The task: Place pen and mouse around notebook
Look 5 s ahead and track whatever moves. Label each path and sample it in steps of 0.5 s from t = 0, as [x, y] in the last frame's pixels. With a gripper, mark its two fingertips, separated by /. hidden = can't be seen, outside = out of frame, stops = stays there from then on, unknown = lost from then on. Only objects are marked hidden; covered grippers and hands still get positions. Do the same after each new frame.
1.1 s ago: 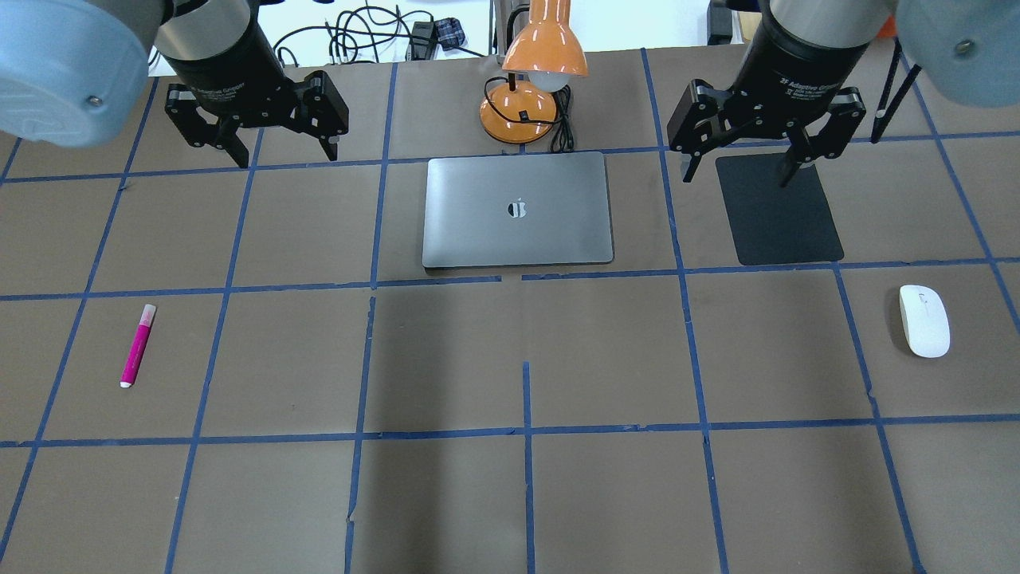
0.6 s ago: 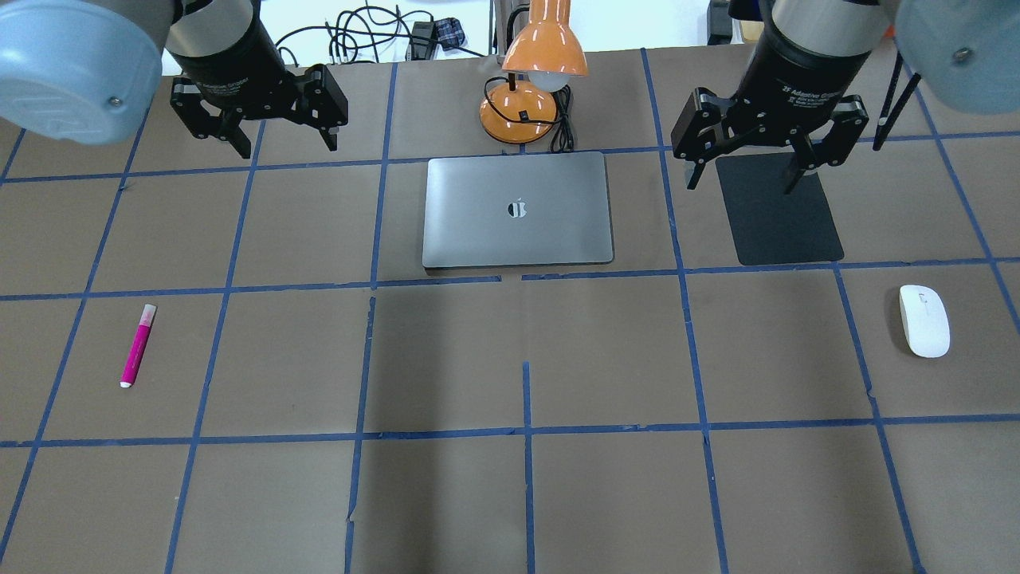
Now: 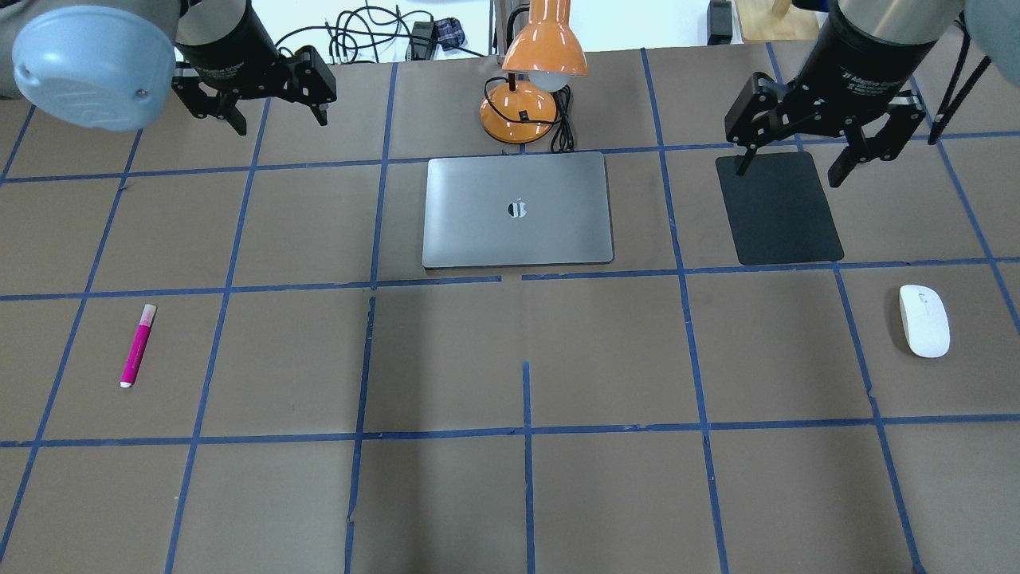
pink pen: [139, 346] [139, 346] [139, 346] [139, 346] [139, 346] [139, 346] [139, 346] [139, 346] [140, 346] [140, 349] [222, 326]
white computer mouse: [924, 320] [924, 320] [924, 320] [924, 320] [924, 320] [924, 320] [924, 320] [925, 321] [926, 322] [941, 297] [865, 238]
robot's left gripper: [249, 129]/[322, 120] [249, 99]/[319, 89] [231, 72]/[296, 59] [185, 71]/[245, 51] [161, 90]/[225, 68] outside/[56, 186] [31, 310]/[84, 309] [119, 327]/[164, 331] [136, 339]/[154, 341] [140, 343]/[148, 344] [181, 332]/[191, 328]
robot's right gripper: [739, 171]/[825, 182] [756, 185]/[843, 195] [777, 201]/[861, 207] [852, 223]/[930, 223] [906, 265]/[978, 267] [907, 306]/[974, 308] [897, 313]/[960, 314] [892, 318]/[954, 319] [896, 319]/[950, 318] [913, 298]/[954, 297] [846, 223]/[884, 217]

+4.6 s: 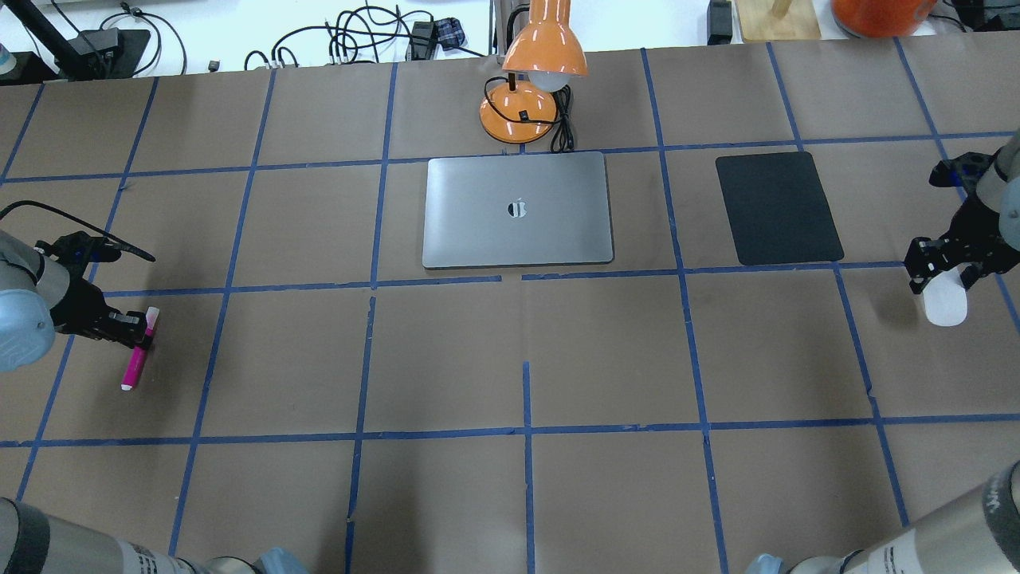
pink pen: [140, 349] [236, 322] [347, 304] [457, 309] [506, 318] [519, 330] stops
white computer mouse: [943, 293] [852, 229] [781, 187] [769, 195] stops
robot's left gripper: [141, 344]/[149, 344] [195, 327]/[205, 322] [342, 301]/[349, 293] [458, 312]/[460, 303] [503, 319]/[504, 310] [510, 333]/[516, 305] [449, 285]/[493, 240] [284, 227]/[360, 206] [192, 217]/[269, 210] [211, 208]/[288, 202] [227, 199]/[306, 190]
robot's right gripper: [913, 290]/[955, 288] [830, 211]/[868, 204] [757, 187]/[792, 182] [743, 200]/[786, 195] [741, 187]/[793, 180] [724, 161]/[786, 155] [682, 156]/[754, 156] [672, 160]/[752, 160] [671, 155]/[752, 160] [686, 164]/[770, 167] [686, 189]/[769, 191]

